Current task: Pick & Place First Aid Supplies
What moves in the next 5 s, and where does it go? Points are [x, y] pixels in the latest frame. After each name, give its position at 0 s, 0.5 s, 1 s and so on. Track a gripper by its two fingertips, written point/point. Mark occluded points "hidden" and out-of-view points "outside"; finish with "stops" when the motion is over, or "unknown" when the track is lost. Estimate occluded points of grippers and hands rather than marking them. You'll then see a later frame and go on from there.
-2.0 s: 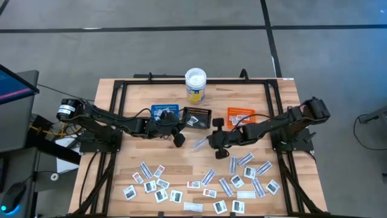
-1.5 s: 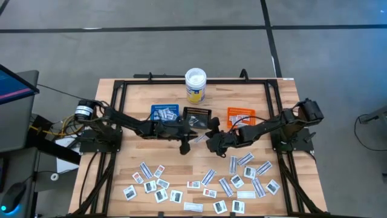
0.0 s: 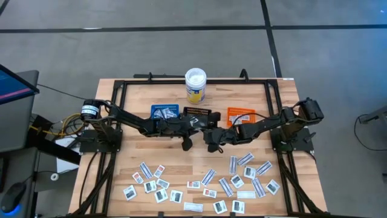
long blue-and-white bandage packet: [198, 134] [177, 119] hidden [171, 114] stops
robot's left gripper: [198, 131]/[198, 131] [191, 114]/[191, 114] [172, 110]/[173, 111] [174, 107]/[177, 110] [183, 140]/[184, 144] [186, 155]/[187, 159] [188, 153]/[188, 156] [188, 153]/[189, 157] [188, 145]/[189, 148] stops
robot's right gripper: [201, 130]/[201, 128] [203, 132]/[204, 127] [200, 135]/[201, 130] [199, 142]/[198, 137] [199, 152]/[197, 147] [202, 167]/[199, 162] [199, 184]/[196, 180] [197, 190]/[192, 187] [194, 185]/[190, 181] [197, 166]/[194, 163] [205, 149]/[204, 145]

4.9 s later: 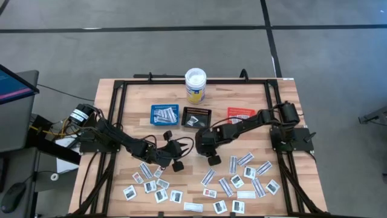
robot's right gripper: [205, 151]/[204, 147] [205, 145]/[205, 145] [225, 119]/[225, 118] [242, 112]/[243, 111] [236, 119]/[238, 115] [233, 131]/[234, 127] [234, 146]/[234, 142] [234, 147]/[234, 142] [235, 148]/[234, 144] [235, 158]/[235, 154] [235, 160]/[235, 155]

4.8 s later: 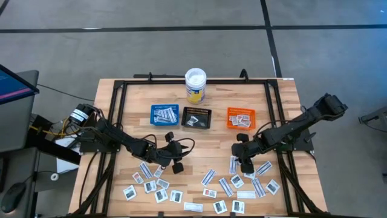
long blue-and-white bandage packet: [233, 165] [233, 165] [233, 164] [227, 158] [218, 149] [210, 140] [207, 138] [205, 137] [203, 137] stops
robot's left gripper: [189, 147]/[190, 151] [189, 147]/[190, 150] [189, 147]/[190, 150] [189, 147]/[190, 150] [192, 143]/[193, 147] [198, 135]/[199, 138] stops
robot's right gripper: [235, 160]/[235, 156] [234, 159]/[234, 155] [235, 159]/[234, 156] [232, 155]/[232, 155] [218, 143]/[218, 143] [211, 131]/[211, 131] [205, 134]/[205, 134] [200, 135]/[200, 135] [202, 136]/[202, 136] [202, 132]/[202, 132] [202, 133]/[202, 133]

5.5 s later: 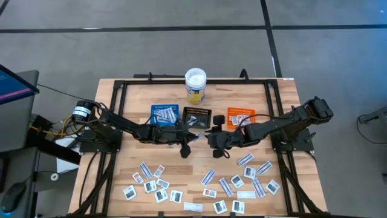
long blue-and-white bandage packet: [199, 137] [179, 120] hidden hidden [171, 111] stops
robot's left gripper: [198, 136]/[198, 136] [191, 121]/[191, 121] [172, 107]/[172, 107] [169, 107]/[169, 108] [167, 108]/[167, 109] [178, 117]/[179, 117] [180, 148]/[181, 151] [165, 164]/[167, 169] [159, 163]/[161, 168] [162, 165]/[164, 170] [164, 163]/[165, 165]
robot's right gripper: [205, 134]/[205, 131] [210, 135]/[210, 131] [210, 135]/[210, 131] [209, 137]/[209, 133] [209, 137]/[209, 132] [209, 137]/[209, 132] [211, 140]/[210, 136] stops

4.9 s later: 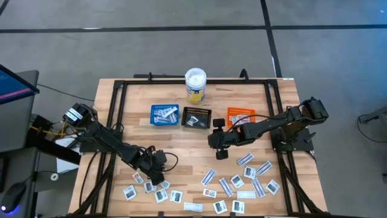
small red-and-white packet: hidden hidden hidden hidden hidden [169, 160] [178, 149] [185, 144] [188, 143] [189, 136] [190, 129]
robot's left gripper: [164, 164]/[164, 167] [170, 158]/[170, 158] [173, 155]/[173, 156] [172, 156]/[172, 163] [168, 155]/[168, 161] [169, 154]/[169, 156] [178, 143]/[178, 143] [187, 140]/[187, 140] [189, 138]/[189, 138] [189, 131]/[189, 131] [190, 123]/[190, 123]
robot's right gripper: [210, 140]/[209, 136] [206, 140]/[206, 136] [205, 150]/[204, 146] [205, 149]/[204, 145] [205, 149]/[204, 145] [205, 149]/[204, 145] [204, 149]/[204, 145] [199, 149]/[199, 144] [195, 142]/[195, 138] [192, 132]/[193, 129] [192, 129]/[193, 127]

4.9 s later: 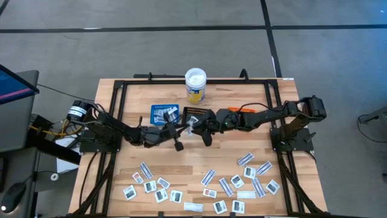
small red-and-white packet: [190, 130] [192, 129] [193, 130] [197, 126] hidden hidden [235, 125] [229, 128] [216, 131] [208, 132] [206, 134]
robot's left gripper: [190, 124]/[190, 124] [190, 124]/[190, 124] [191, 125]/[191, 126] [192, 126]/[193, 129] [191, 126]/[193, 129] [191, 126]/[193, 129] [192, 127]/[193, 130] [198, 138]/[198, 142] [202, 130]/[202, 137] stops
robot's right gripper: [192, 130]/[193, 127] [192, 126]/[193, 124] [192, 128]/[192, 128] [196, 124]/[196, 124] [232, 118]/[232, 118] [245, 117]/[245, 117] [240, 120]/[240, 120] [230, 131]/[230, 131] [218, 131]/[218, 131] [209, 135]/[209, 135] [208, 135]/[208, 135]

